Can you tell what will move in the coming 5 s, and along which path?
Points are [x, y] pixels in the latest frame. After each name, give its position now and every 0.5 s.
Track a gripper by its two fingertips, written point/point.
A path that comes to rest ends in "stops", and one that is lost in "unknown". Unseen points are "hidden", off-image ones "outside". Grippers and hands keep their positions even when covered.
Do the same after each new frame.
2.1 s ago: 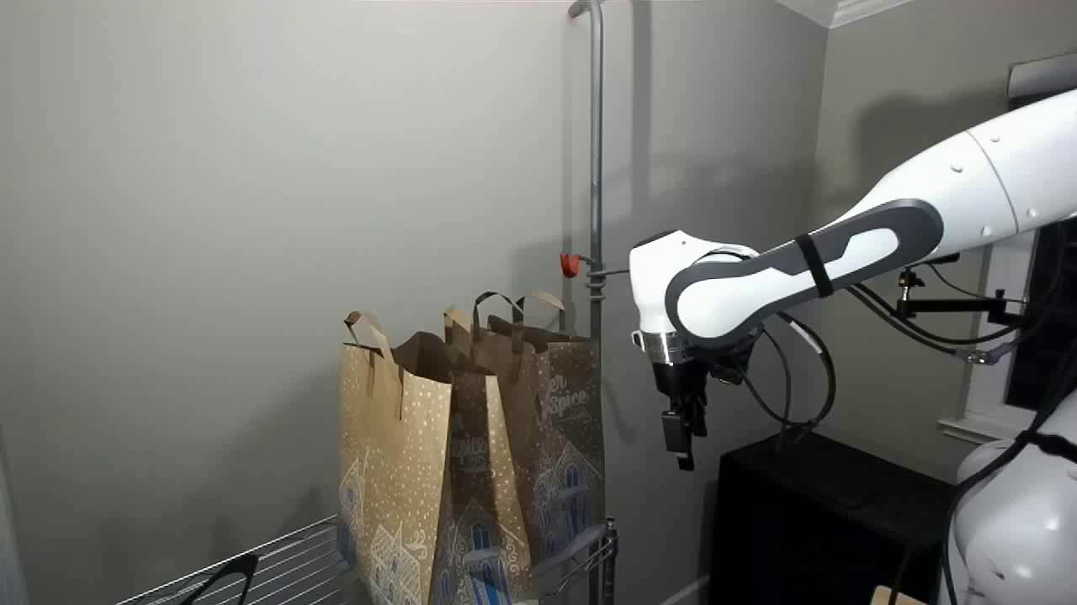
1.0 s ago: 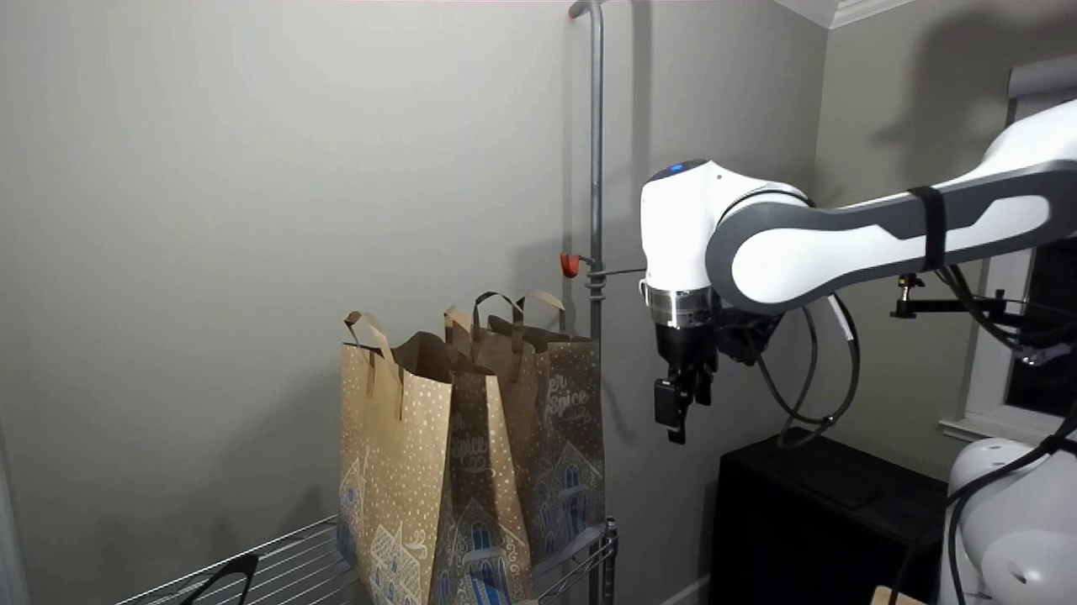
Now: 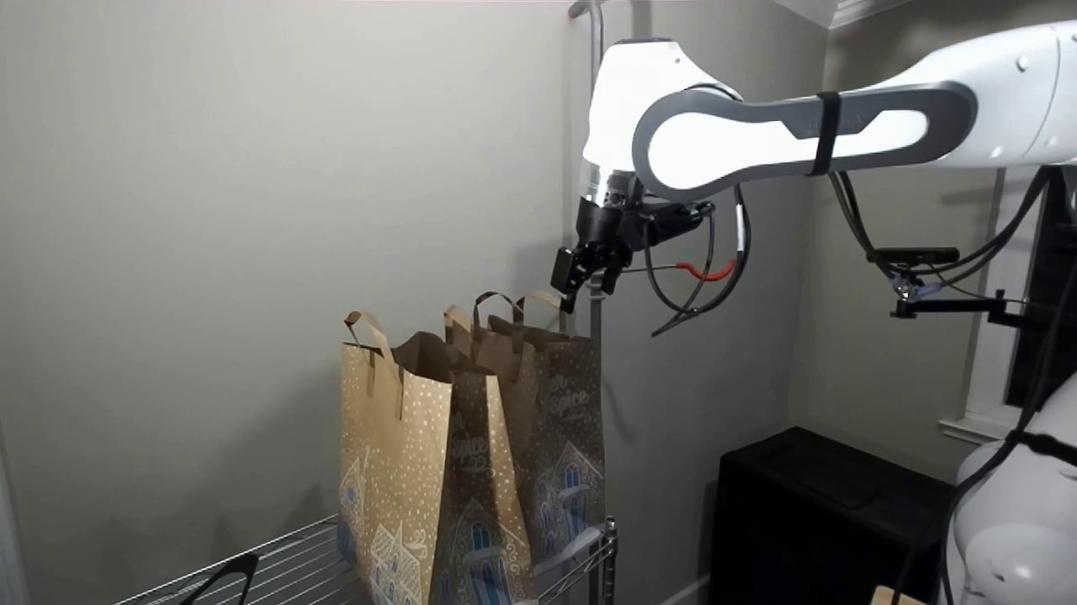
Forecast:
gripper: [606, 292]/[568, 309] [583, 294]/[547, 312] [581, 294]/[545, 312] [581, 282]/[545, 298] [561, 283]/[525, 295] [555, 298]/[518, 312] [555, 312]/[515, 316] [551, 297]/[511, 296] [549, 304]/[506, 296] [534, 298]/[490, 287] [513, 311]/[468, 308]

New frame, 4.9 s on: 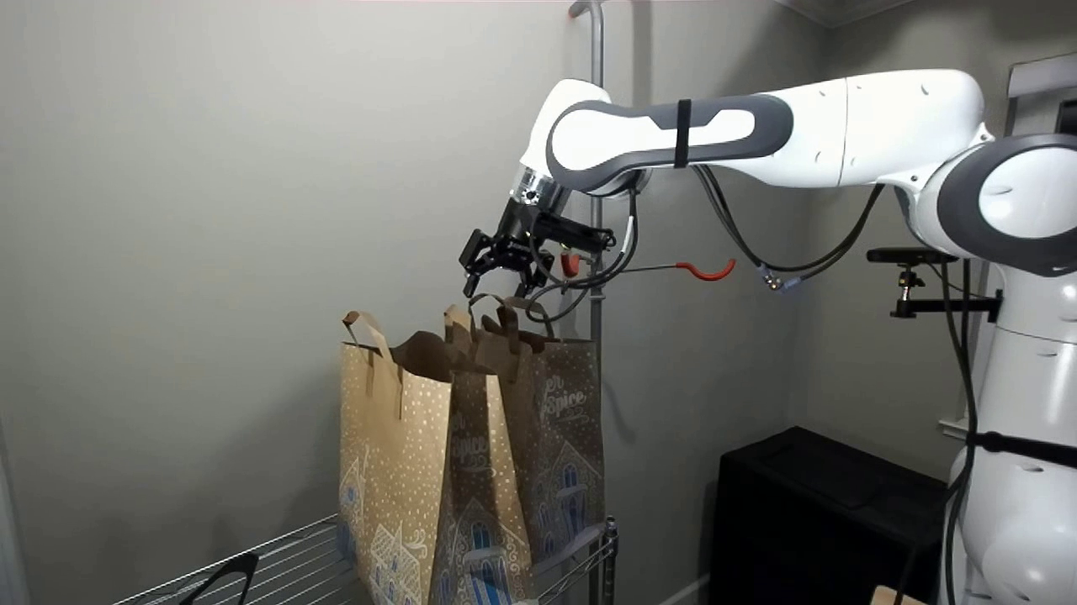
brown paper bag: [532, 435] [532, 435] [532, 435] [532, 431] [532, 427] [546, 378] [553, 367] [558, 366] [564, 365] [602, 362] [641, 360]
gripper: [515, 305]/[470, 297] [520, 307]/[477, 315] [514, 311]/[489, 316] [509, 308]/[503, 309] [511, 300]/[508, 301] [534, 251]/[532, 252] [542, 211]/[541, 212] [542, 198]/[541, 198] [569, 234]/[568, 235] [624, 246]/[623, 247] [669, 248]/[669, 250]

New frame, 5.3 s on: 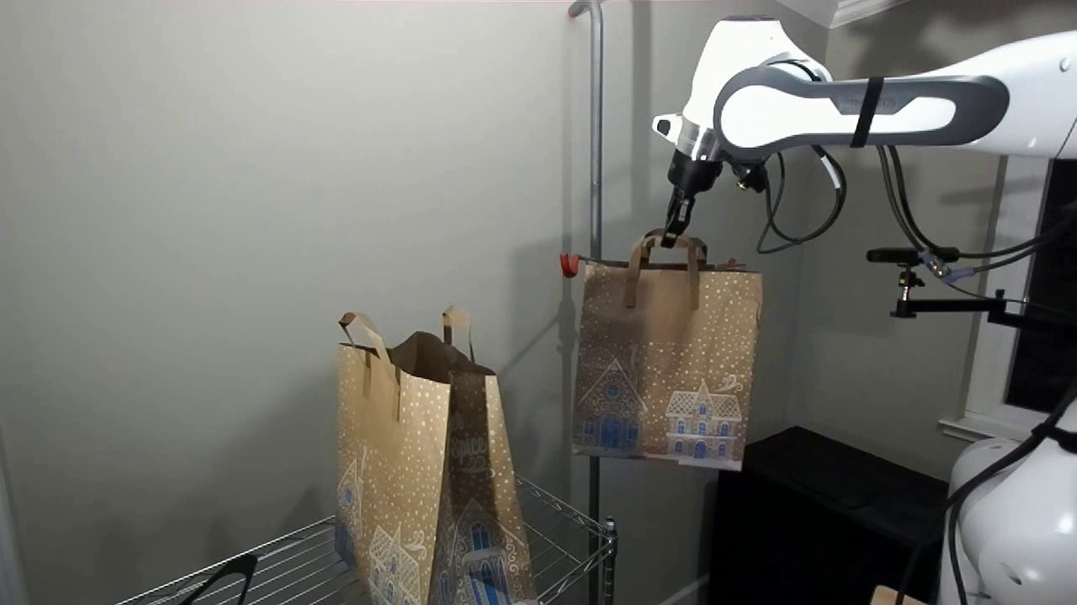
brown paper bag: [666, 358] [670, 354] [692, 353] [712, 352] [729, 351] [746, 350] [725, 350] stops
gripper: [667, 244]/[667, 246] [665, 245]/[665, 246] [684, 247]/[684, 249] [718, 249]/[719, 250] [753, 253]/[754, 254] [760, 250]/[761, 252] [732, 250]/[733, 251] [722, 251]/[723, 252] [740, 249]/[741, 251] [734, 246]/[736, 247] [724, 247]/[725, 248]

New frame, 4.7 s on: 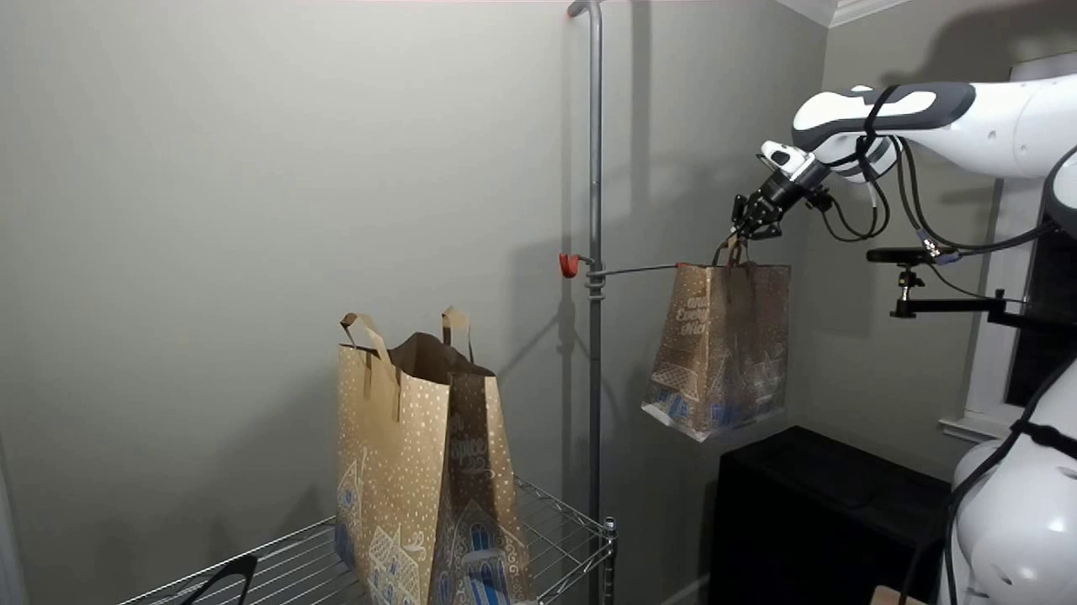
gripper: [728, 245]/[729, 247] [726, 249]/[727, 250] [718, 262]/[719, 263] [717, 259]/[718, 260] [713, 265]/[714, 266] [712, 269]/[713, 270] [720, 253]/[721, 253] [710, 254]/[711, 255] [696, 251]/[703, 256] [704, 230]/[725, 244] [705, 223]/[731, 241]

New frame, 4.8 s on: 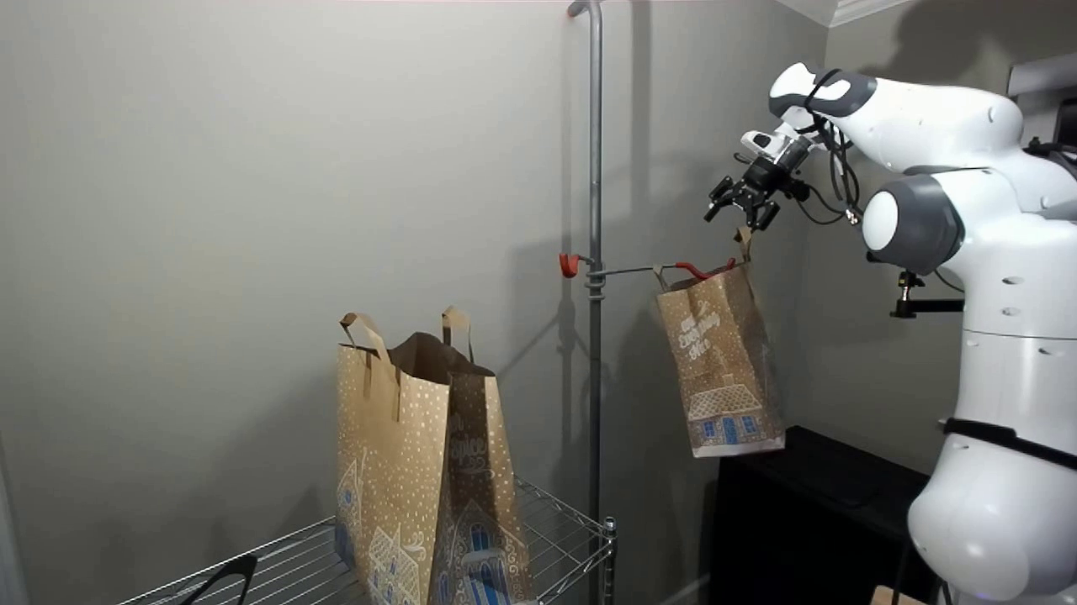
brown paper bag: [720, 358] [708, 357] [701, 357] [688, 362] [660, 368] [660, 374] stops
gripper: [708, 223]/[735, 241] [702, 223]/[726, 241] [696, 227]/[721, 245] [683, 240]/[708, 256] [706, 252]/[736, 265] [716, 251]/[747, 261] [755, 229]/[784, 240] [742, 200]/[758, 214] [672, 181]/[677, 201] [605, 193]/[614, 218] [569, 202]/[580, 227]

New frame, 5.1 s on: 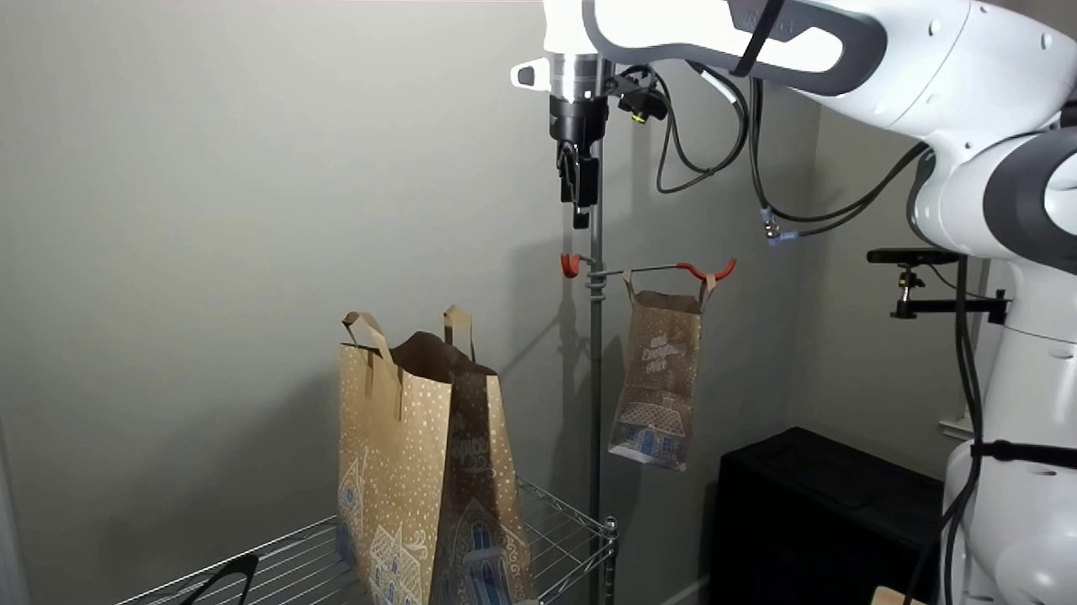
brown paper bag: [429, 482] [429, 482] [428, 482] [427, 482] [425, 482] [424, 482] [422, 481] [421, 479] [465, 475] [511, 475] [525, 484]
gripper: [569, 201]/[580, 226] [497, 253]/[493, 274] [450, 322]/[423, 333] [429, 320]/[379, 318] [406, 329]/[345, 320] [396, 344]/[359, 344] [401, 337]/[395, 337] [412, 339]/[407, 340] [483, 322]/[480, 323] [504, 286]/[502, 287] [517, 263]/[516, 264]

